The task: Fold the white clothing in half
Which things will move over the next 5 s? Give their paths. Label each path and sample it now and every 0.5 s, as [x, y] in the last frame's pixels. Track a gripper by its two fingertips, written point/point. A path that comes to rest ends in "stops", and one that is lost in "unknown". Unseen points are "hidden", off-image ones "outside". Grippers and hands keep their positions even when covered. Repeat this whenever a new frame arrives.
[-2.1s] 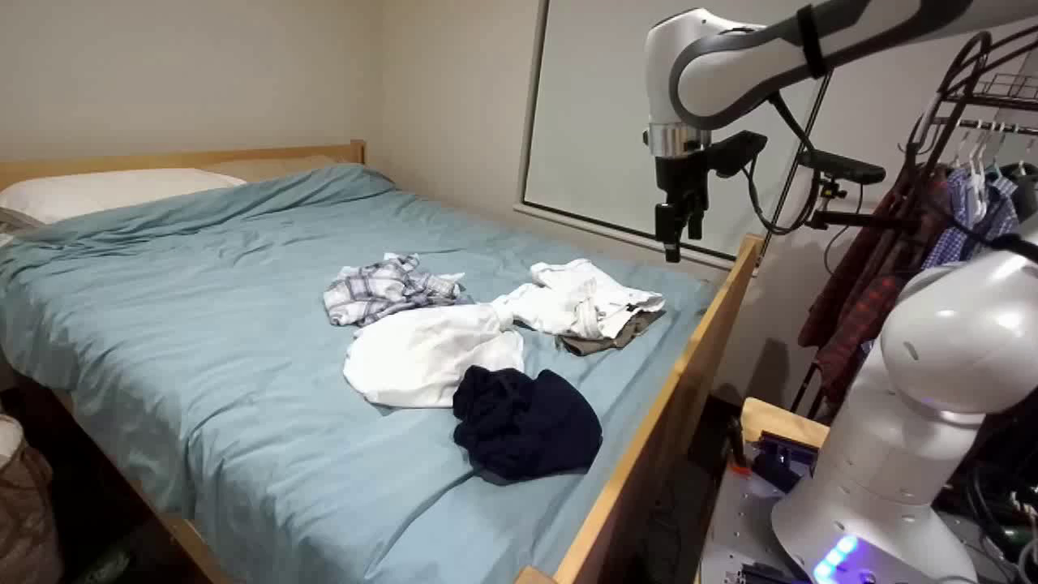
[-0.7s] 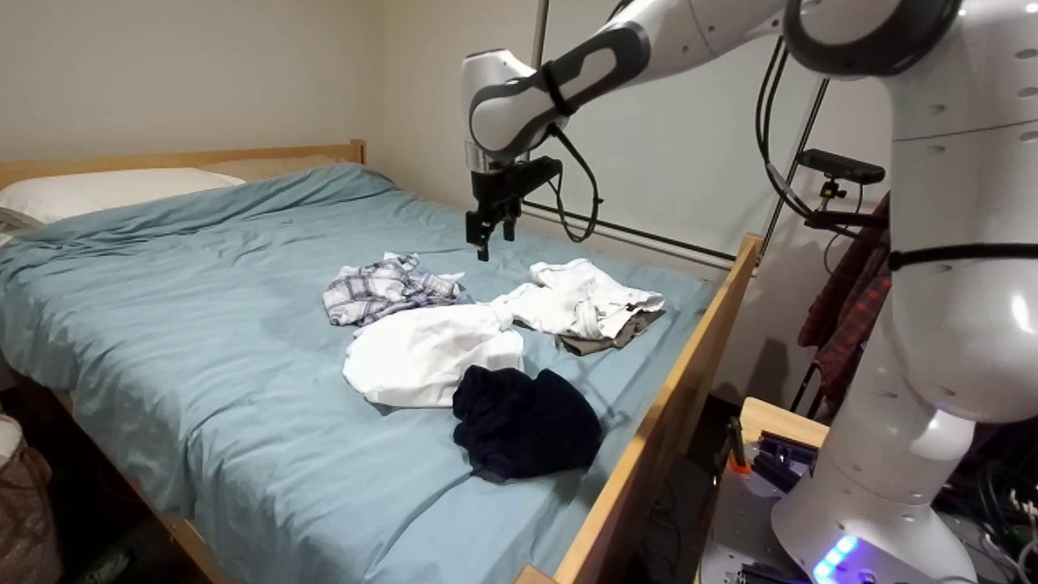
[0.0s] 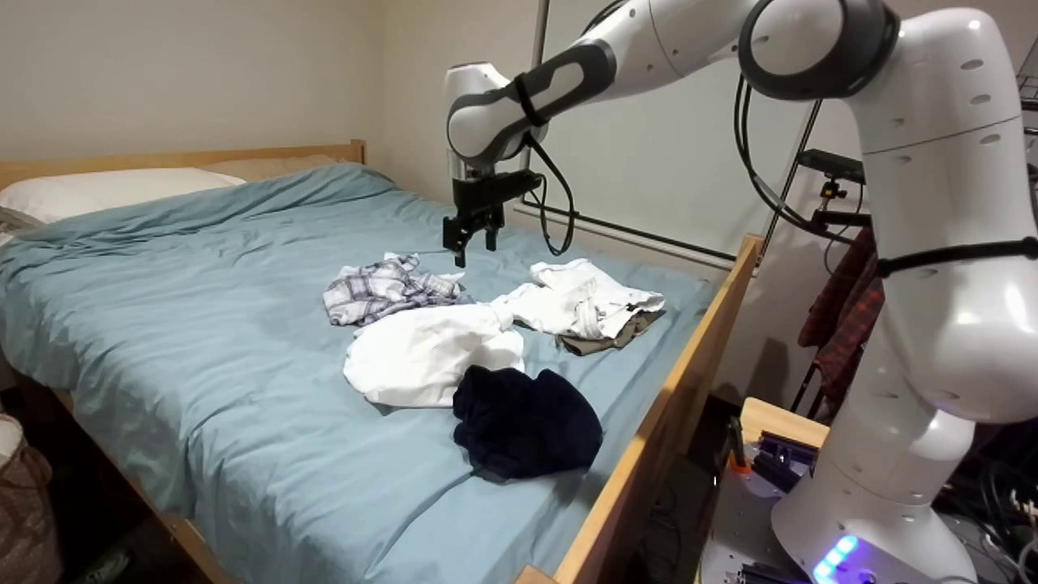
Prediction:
gripper: [491, 250]/[462, 266] [482, 253]/[450, 265] [482, 264]/[449, 274] [483, 268]/[450, 278] [466, 297]/[433, 309] [461, 305]/[428, 317] [475, 307]/[443, 322] [493, 335]/[462, 352] [531, 306]/[501, 316] [529, 285]/[504, 294] [525, 295]/[501, 304]

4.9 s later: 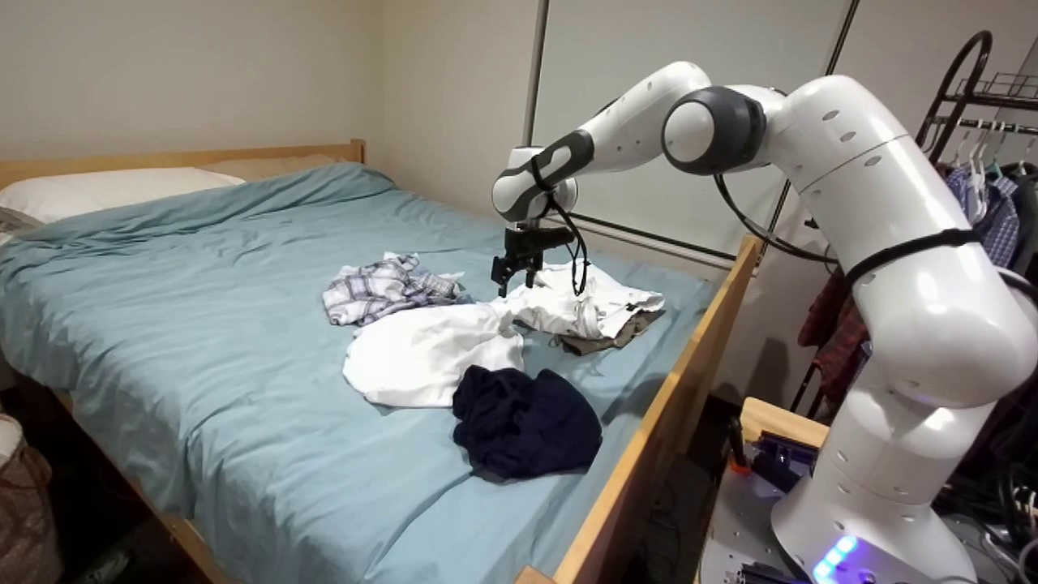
white garment: [433, 352] [433, 352] [433, 352] [439, 346] [455, 330] [477, 314] [516, 303] [555, 293] stops
gripper: [529, 288]/[504, 297] [515, 314]/[490, 322] [506, 319]/[486, 325] [496, 316]/[488, 319] [521, 281]/[519, 282] [563, 204]/[561, 204] [621, 166]/[619, 166] [654, 176]/[651, 176] [668, 195]/[666, 195] [655, 210]/[653, 211] [611, 197]/[609, 198]

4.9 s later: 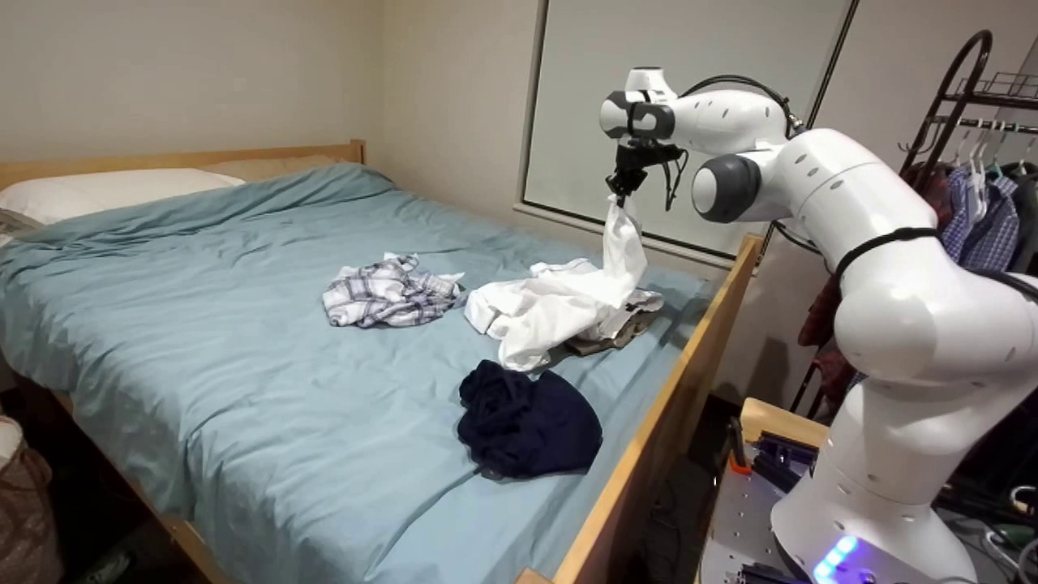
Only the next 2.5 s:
white garment: [560, 300] [551, 296] [545, 295] [542, 300] [539, 305] [538, 308]
gripper: [623, 205]/[621, 206] [573, 182]/[571, 183] [527, 190]/[527, 191] [513, 220]/[513, 221] [509, 246]/[510, 247] [514, 258]/[517, 261]

